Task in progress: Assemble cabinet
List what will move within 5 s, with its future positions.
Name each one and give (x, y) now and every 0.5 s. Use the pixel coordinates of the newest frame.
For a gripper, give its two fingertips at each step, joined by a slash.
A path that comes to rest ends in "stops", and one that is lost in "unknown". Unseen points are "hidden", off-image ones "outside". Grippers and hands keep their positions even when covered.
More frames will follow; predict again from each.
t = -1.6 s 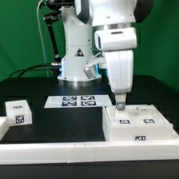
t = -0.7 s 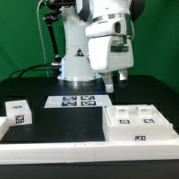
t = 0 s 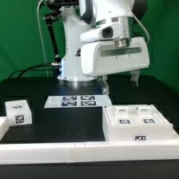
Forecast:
white cabinet body with two doors: (135, 124) (135, 124) (135, 124) (135, 124) (135, 124) (135, 124) (135, 124) (135, 124) (135, 124) (135, 123) (136, 118)
gripper: (109, 93)/(130, 88) (106, 95)/(134, 90) (110, 98)/(142, 93) (106, 109)/(137, 106) (106, 110)/(138, 106) (106, 119)/(138, 117) (107, 123)/(139, 120) (108, 123)/(140, 121) (119, 122)/(131, 121) (125, 122)/(125, 122) (126, 110)/(126, 110)

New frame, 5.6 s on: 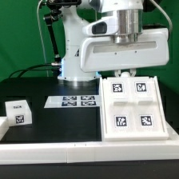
white cabinet body with two doors: (133, 112) (132, 112) (129, 107) (130, 107) (130, 106) (132, 109) (134, 111) (136, 113) stops
gripper: (124, 89)/(124, 89) (123, 89)/(123, 89) (121, 75)/(121, 75) (124, 72)/(124, 72) (123, 67)/(124, 67) (124, 66)/(124, 66) (129, 72)/(129, 72) (128, 68)/(128, 68) (125, 69)/(130, 68) (102, 79)/(129, 75) (49, 87)/(81, 82)

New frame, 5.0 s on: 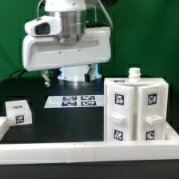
white rectangular cabinet top: (18, 113) (18, 113) (18, 113) (18, 113) (18, 113) (20, 113) (23, 111) (47, 85) (74, 69) (90, 65) (104, 58)
gripper: (49, 87)/(81, 82) (46, 87)/(78, 82) (13, 96)/(44, 91) (1, 105)/(31, 99) (2, 112)/(32, 107) (5, 115)/(30, 110) (7, 114)/(28, 110) (30, 88)/(51, 84) (63, 69)/(86, 66) (71, 68)/(95, 65) (88, 57)/(113, 54)

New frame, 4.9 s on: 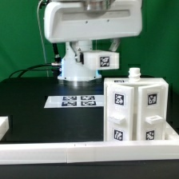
white rectangular cabinet top: (99, 60) (122, 51) (131, 58) (136, 60) (138, 64) (139, 67) (139, 67) (139, 67) (138, 67) (138, 67) (136, 66)
gripper: (83, 61)/(107, 58) (106, 52)/(132, 50) (115, 63)/(141, 61) (117, 65)/(143, 63) (120, 71)/(146, 68) (120, 73)/(147, 70) (114, 74)/(152, 70) (114, 68)/(152, 65) (108, 64)/(147, 63) (111, 71)/(150, 70) (119, 73)/(148, 71)

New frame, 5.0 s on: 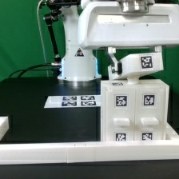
white cabinet body with two doors: (135, 114) (135, 114) (138, 114) (141, 113) (139, 114) stops
white rectangular cabinet top: (136, 66) (136, 67) (138, 67) (140, 69) (137, 70) stops
gripper: (119, 73)/(148, 71) (120, 73)/(148, 72) (121, 74)/(152, 72) (126, 75)/(154, 71) (127, 76)/(151, 72) (122, 63)/(158, 55) (122, 56)/(160, 46) (118, 54)/(162, 48) (115, 52)/(152, 52) (123, 46)/(135, 53) (137, 48)/(128, 55)

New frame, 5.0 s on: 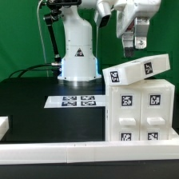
white rectangular cabinet top: (136, 70) (136, 70) (138, 70) (138, 70) (138, 70) (140, 70) (147, 70) (144, 71) (143, 71) (141, 70) (138, 70)
gripper: (137, 48)/(128, 55) (146, 53)/(127, 59) (154, 65)/(133, 68) (146, 67)/(133, 69) (143, 67)/(136, 69) (137, 67)/(147, 70) (135, 66)/(157, 68) (129, 68)/(157, 68) (125, 70)/(155, 68) (129, 74)/(158, 69) (129, 75)/(152, 70)

